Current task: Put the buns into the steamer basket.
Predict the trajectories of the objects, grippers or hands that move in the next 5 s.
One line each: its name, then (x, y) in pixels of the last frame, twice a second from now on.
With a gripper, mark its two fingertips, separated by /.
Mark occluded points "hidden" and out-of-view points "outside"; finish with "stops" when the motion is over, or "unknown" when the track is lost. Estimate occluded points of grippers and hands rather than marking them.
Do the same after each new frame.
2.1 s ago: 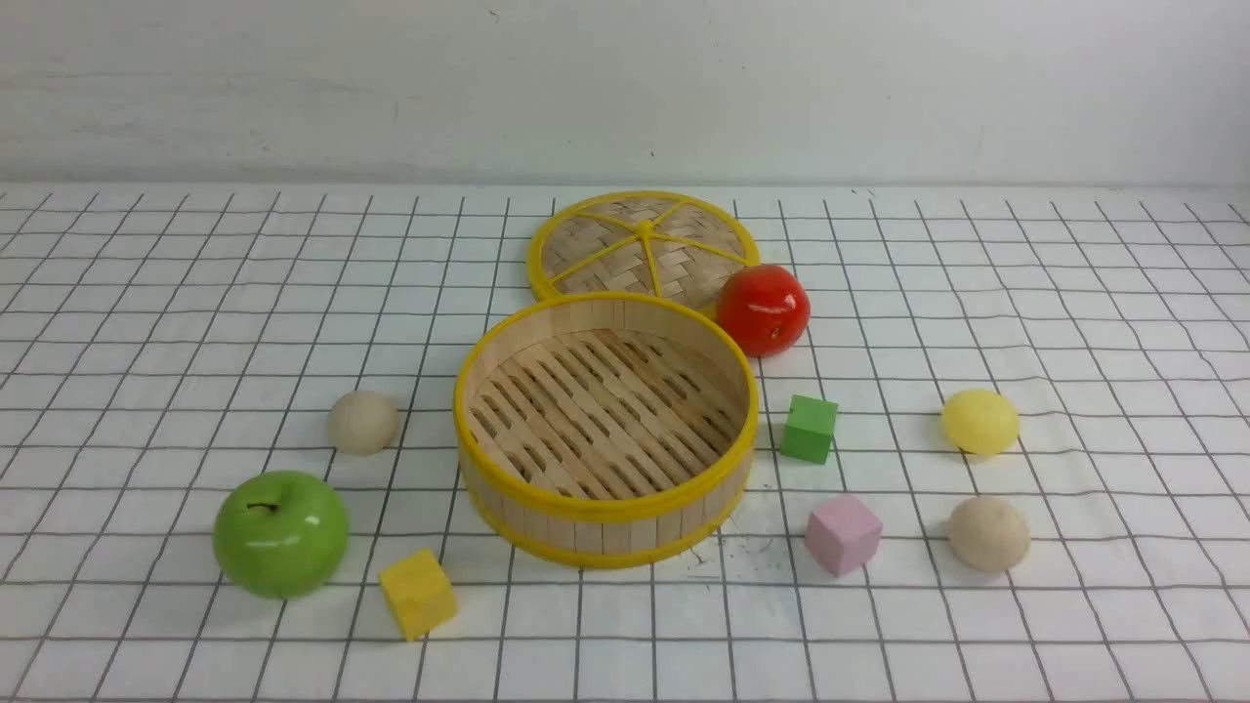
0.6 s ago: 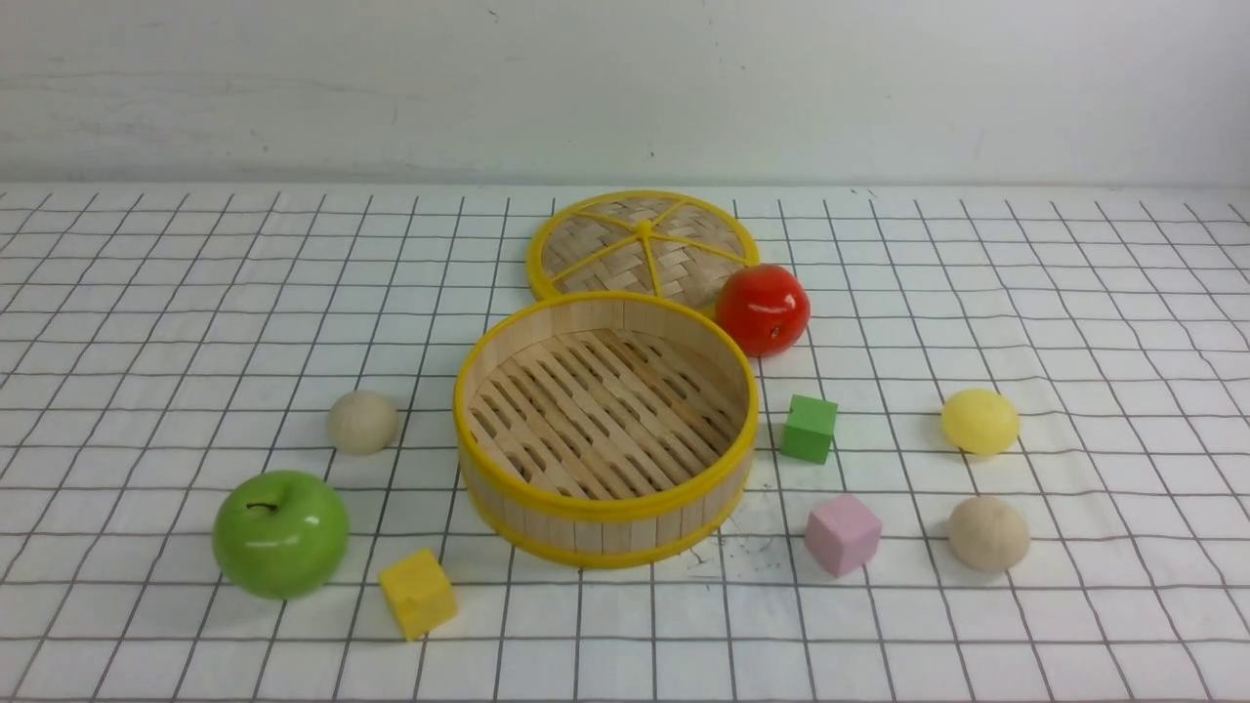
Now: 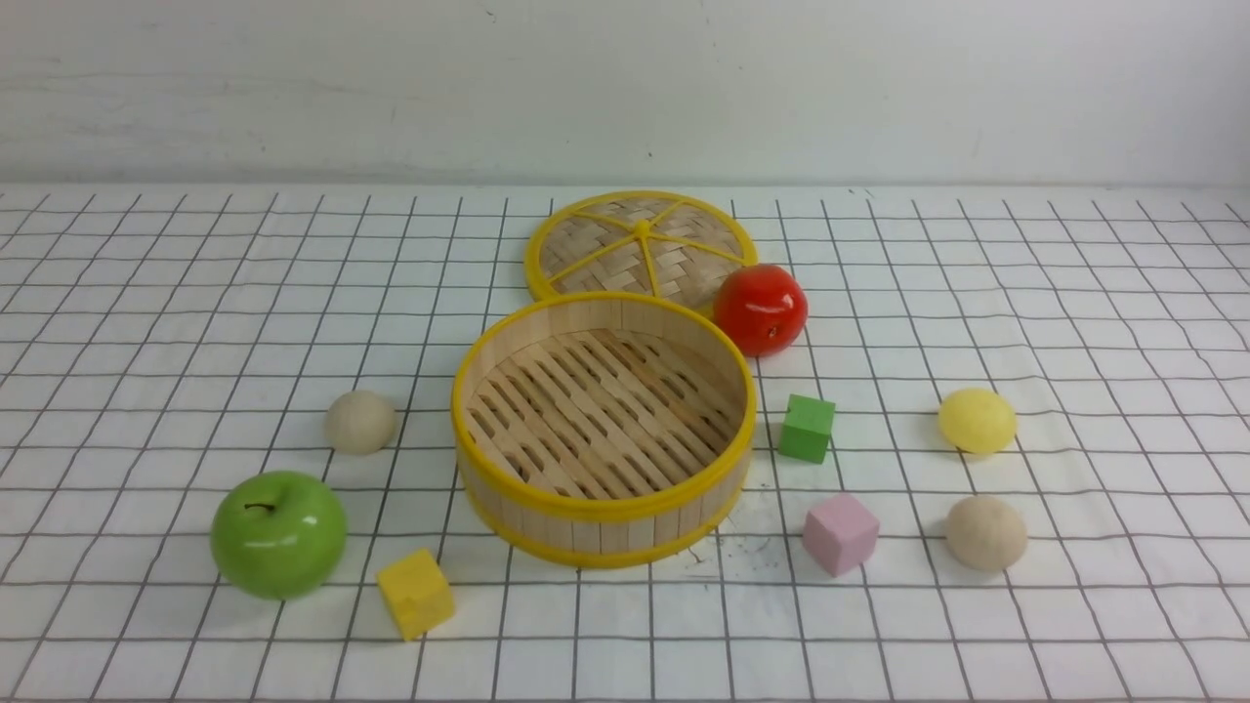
robot's left gripper: outside outside outside outside (37, 487)/(90, 474) (181, 415)/(223, 402) (268, 341)/(307, 335) (325, 402)/(361, 404) (331, 388)/(367, 386) (337, 409)/(371, 408) (364, 398)/(364, 398)

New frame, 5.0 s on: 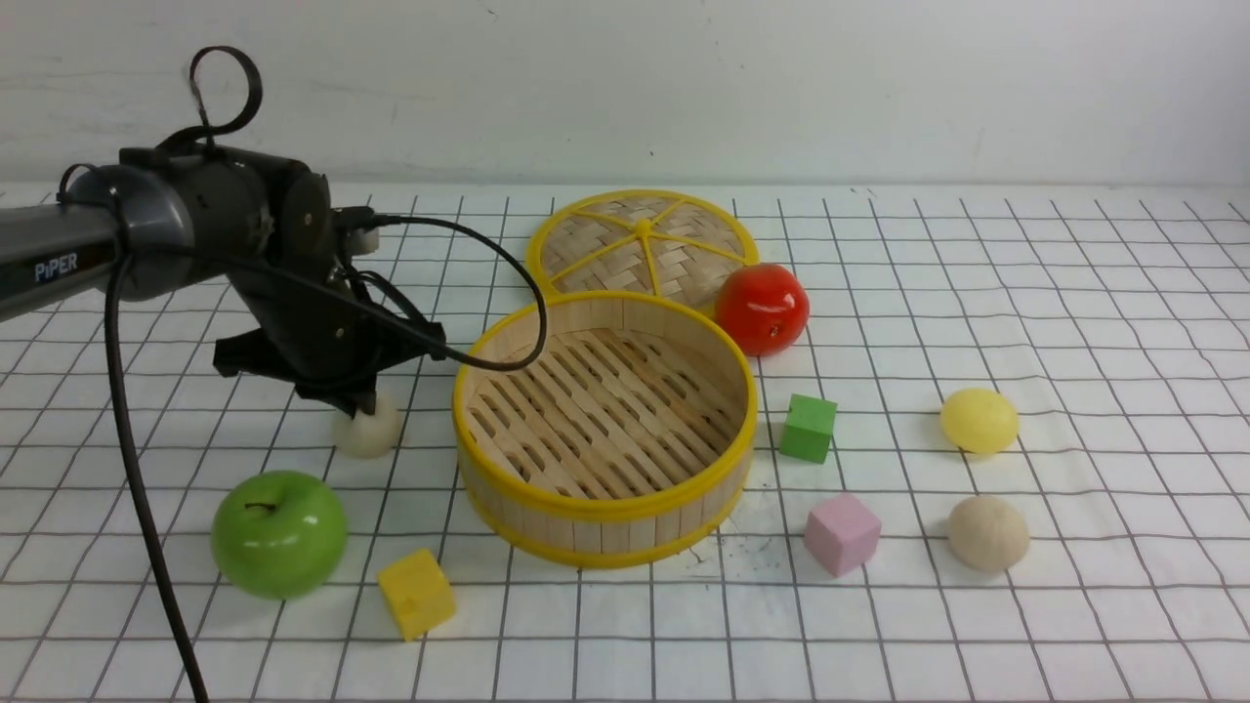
white bun: (365, 424) (412, 327) (498, 380) (519, 389) stops
robot's left gripper: (364, 401)/(364, 401) (433, 257)/(433, 257) (509, 374)/(514, 373) (461, 337)/(501, 332) (210, 87)/(264, 85) outside/(5, 436) (211, 522)/(218, 524) (222, 515)/(222, 515) (197, 390)/(197, 390) outside outside

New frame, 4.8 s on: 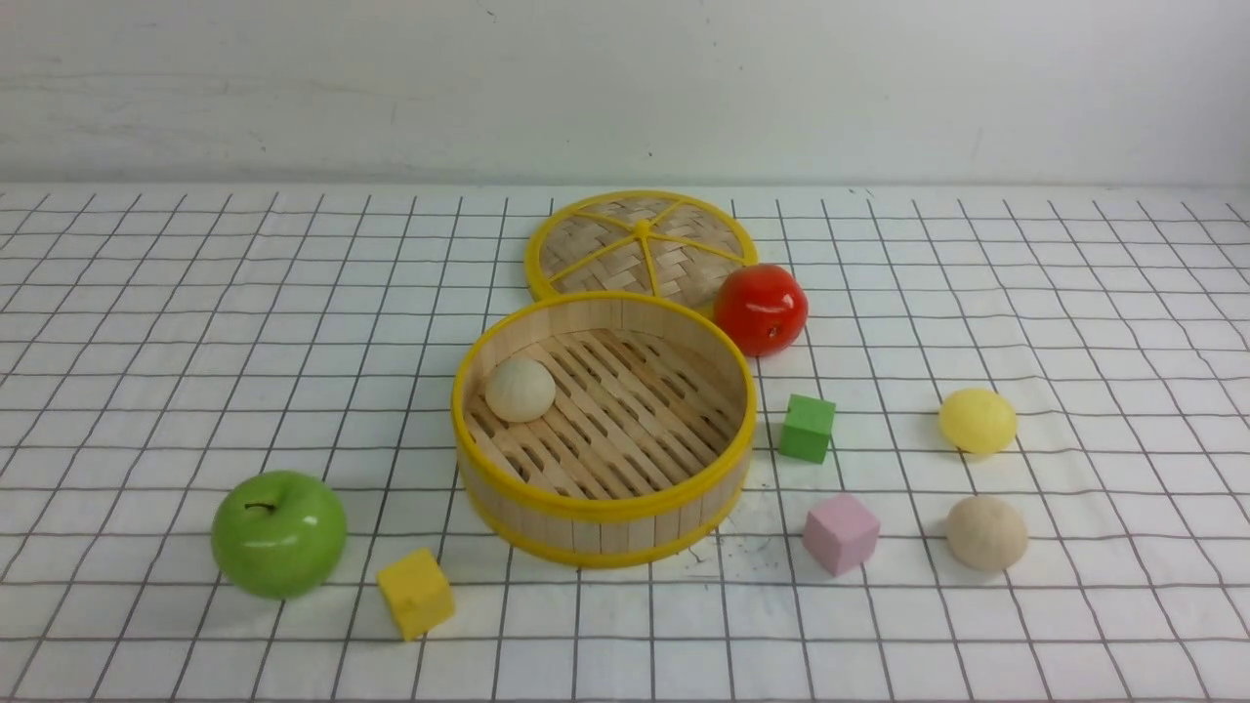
beige bun: (988, 533) (988, 533) (988, 533) (988, 533) (988, 533) (988, 533) (988, 533) (988, 533) (988, 533) (988, 535) (969, 514)
robot's right gripper: outside outside outside outside outside outside outside (1194, 507)/(1239, 519) (981, 507)/(1026, 510) (969, 505)/(1017, 500) (984, 506)/(988, 506)

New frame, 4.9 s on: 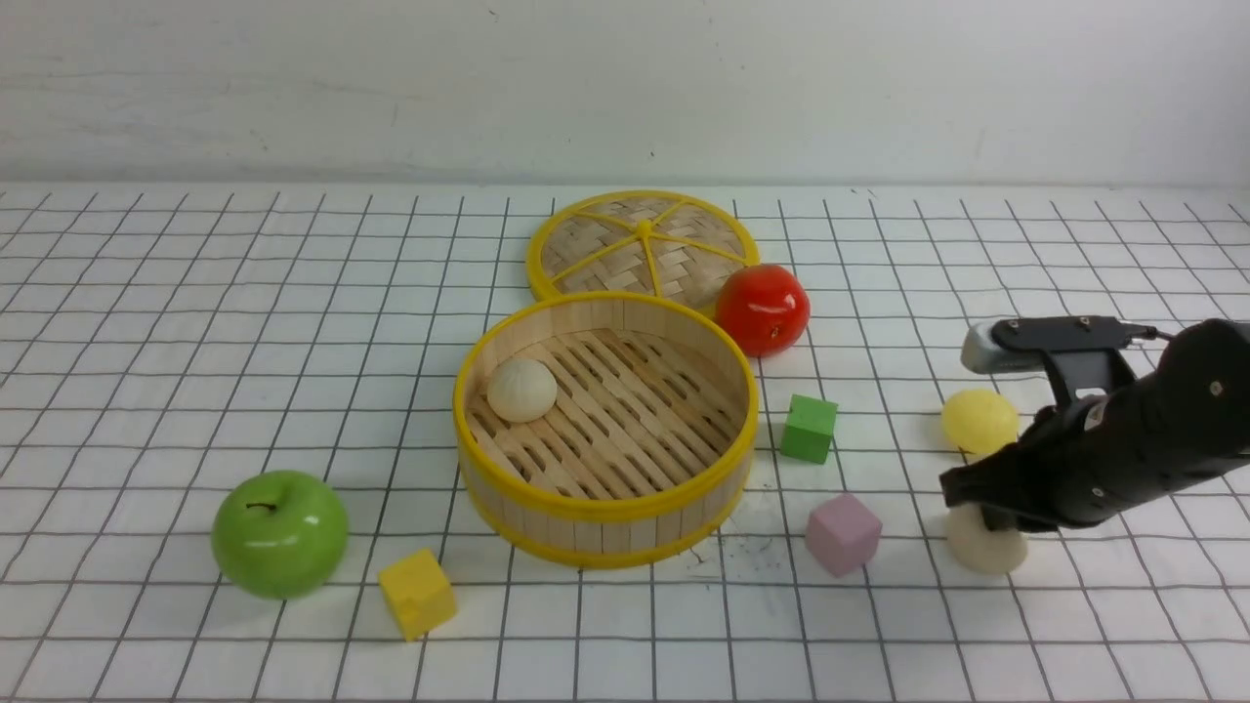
beige bun: (986, 535) (847, 388) (619, 406) (621, 424) stops
yellow bun: (978, 422) (978, 422) (978, 422) (978, 422) (978, 422) (979, 422) (980, 424) (939, 406) (781, 331) (661, 346) (678, 358)
robot's right gripper: (984, 512)/(993, 511) (837, 345)/(841, 345) (618, 391)/(622, 390) (609, 402)/(643, 394) (818, 278)/(865, 266) (911, 372)/(955, 357) (961, 400)/(1005, 386) (971, 420)/(979, 418) (817, 308)/(820, 308) (662, 342)/(670, 339) (669, 310)/(717, 292)

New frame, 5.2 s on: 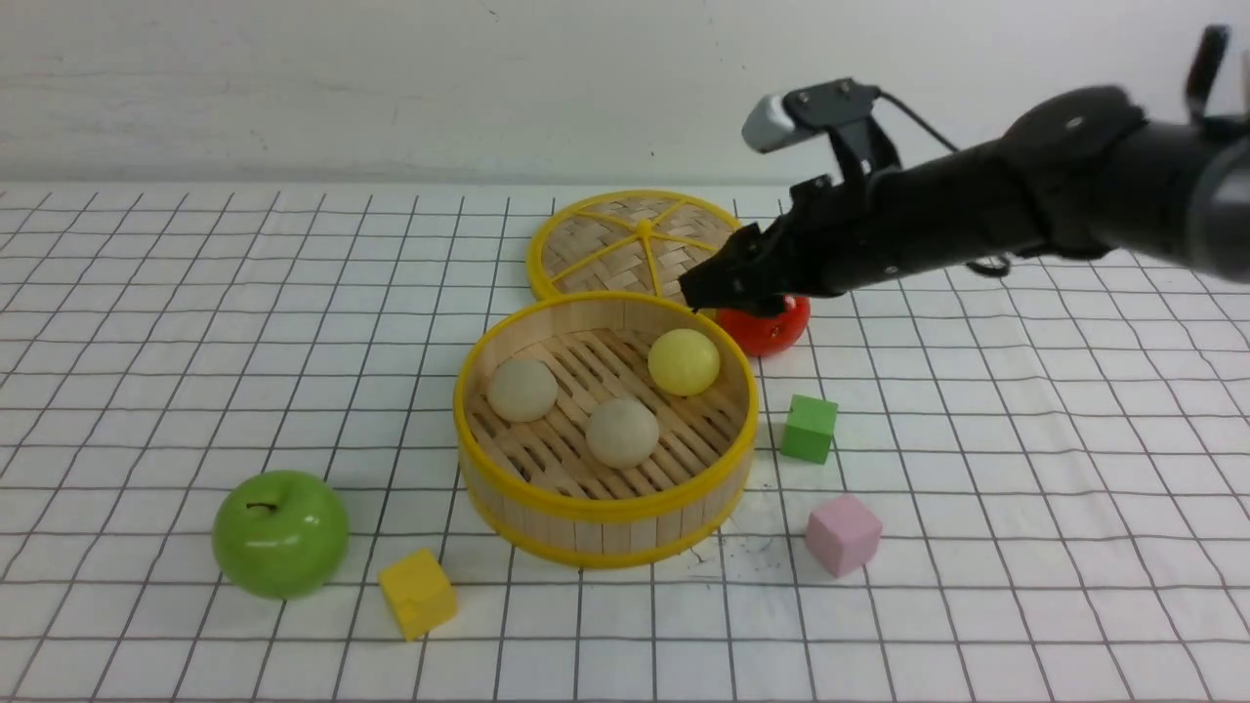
robot's right gripper: (694, 284)/(737, 262) (1034, 145)/(1101, 131) (1119, 237)/(1193, 242) (1232, 228)/outside outside outside outside outside outside outside outside

